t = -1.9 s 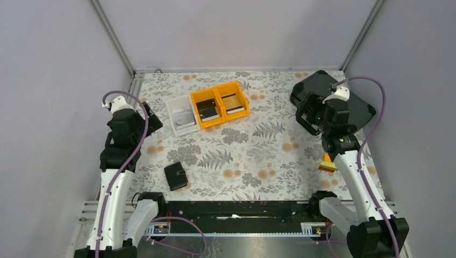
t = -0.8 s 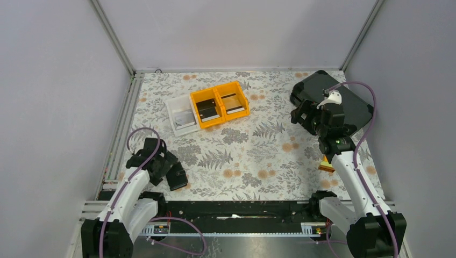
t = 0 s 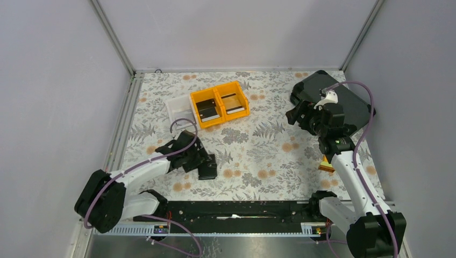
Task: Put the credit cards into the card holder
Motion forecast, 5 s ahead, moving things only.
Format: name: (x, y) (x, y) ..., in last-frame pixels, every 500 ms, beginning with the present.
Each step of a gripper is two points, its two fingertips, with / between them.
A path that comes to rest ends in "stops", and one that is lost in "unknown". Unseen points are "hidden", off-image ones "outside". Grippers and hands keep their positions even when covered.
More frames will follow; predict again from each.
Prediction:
black card holder: (207, 167) (214, 165) (214, 165) (219, 164) (220, 165) (216, 154) (217, 146) (217, 145) (218, 145) (218, 145) (217, 128)
robot's left gripper: (197, 166)/(210, 158) (202, 162)/(215, 153) (203, 166)/(214, 161) (211, 163)/(217, 160) (214, 162)/(214, 162) (209, 152)/(210, 151) (208, 144)/(209, 143) (209, 144)/(210, 143) (210, 146)/(217, 144) (216, 144)/(216, 144) (215, 126)/(216, 126)
robot's right gripper: (287, 113)/(304, 117) (256, 136)/(268, 138) (234, 159)/(243, 161) (225, 165)/(232, 167) (225, 165)/(230, 167) (222, 153)/(231, 154) (221, 154)/(229, 152) (221, 154)/(221, 154) (223, 152)/(223, 152) (223, 155)/(223, 155) (239, 137)/(246, 130)

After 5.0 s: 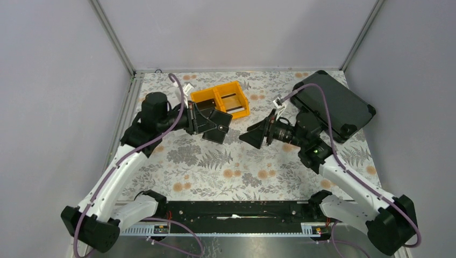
black card holder: (217, 127) (221, 132) (220, 136) (219, 138) stops
robot's left gripper: (215, 125)/(216, 125) (219, 129)/(220, 130) (221, 135)/(221, 136) stops
robot's right gripper: (239, 136)/(247, 129) (234, 133)/(239, 125) (224, 143)/(227, 136) (226, 144)/(229, 136) (227, 145)/(231, 136) (230, 143)/(233, 135) (233, 135)/(239, 126) (227, 142)/(231, 136) (225, 144)/(228, 138) (225, 149)/(226, 143) (223, 147)/(224, 143)

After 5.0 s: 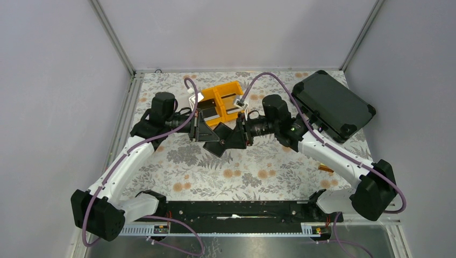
black card holder: (218, 140) (217, 140) (217, 137) (215, 137) (214, 136) (207, 126) (207, 126) (208, 127) (213, 137) (225, 156) (229, 160)
robot's left gripper: (220, 138)/(220, 138) (219, 138)/(220, 138) (218, 134)/(219, 134) (216, 136)/(217, 136) (215, 135)/(216, 135) (204, 124)/(206, 124) (205, 124)/(206, 125) (206, 125)/(207, 125) (212, 133)/(213, 133) (208, 156)/(223, 154) (214, 156)/(229, 153)
robot's right gripper: (223, 147)/(224, 144) (223, 144)/(223, 144) (222, 140)/(222, 140) (220, 143)/(220, 143) (217, 145)/(220, 141) (223, 130)/(233, 124) (213, 135)/(224, 131) (214, 132)/(221, 131) (224, 138)/(224, 138) (240, 160)/(240, 160) (238, 158)/(238, 158)

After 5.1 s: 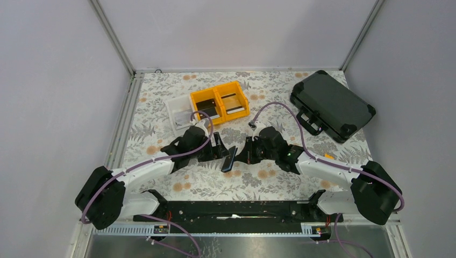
robot's left gripper: (215, 156)/(229, 153) (219, 156)/(233, 154) (221, 160)/(233, 158) (219, 159)/(233, 158) (220, 157)/(232, 156) (221, 157)/(231, 156) (220, 158)/(230, 158) (215, 160)/(225, 160) (207, 159)/(218, 159) (202, 158)/(218, 157) (207, 157)/(219, 156)

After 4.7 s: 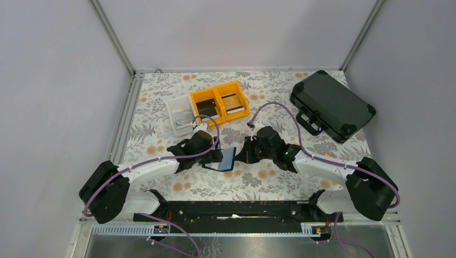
robot's left gripper: (205, 157)/(222, 156) (207, 158)/(215, 157) (205, 157)/(215, 156) (214, 150)/(225, 150) (220, 155)/(229, 155) (214, 161)/(224, 160) (199, 139)/(219, 141) (179, 123)/(198, 130) (184, 118)/(199, 127) (185, 120)/(199, 129) (186, 123)/(198, 131)
robot's right gripper: (237, 158)/(237, 158) (244, 156)/(247, 155) (246, 151)/(257, 149) (236, 150)/(241, 150) (237, 153)/(241, 152) (237, 153)/(242, 152) (243, 143)/(250, 142) (250, 136)/(258, 134) (253, 137)/(262, 134) stops

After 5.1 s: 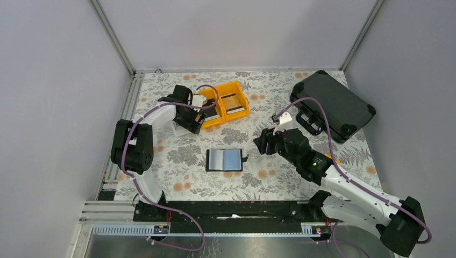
robot's left gripper: (186, 125)/(198, 132) (186, 125)/(198, 132) (185, 123)/(197, 130) (185, 126)/(196, 132) (185, 125)/(195, 131) (186, 126)/(193, 130) (185, 125)/(192, 129) (185, 125)/(191, 128) (186, 125)/(189, 126) (185, 122)/(185, 123) (178, 114)/(178, 114)

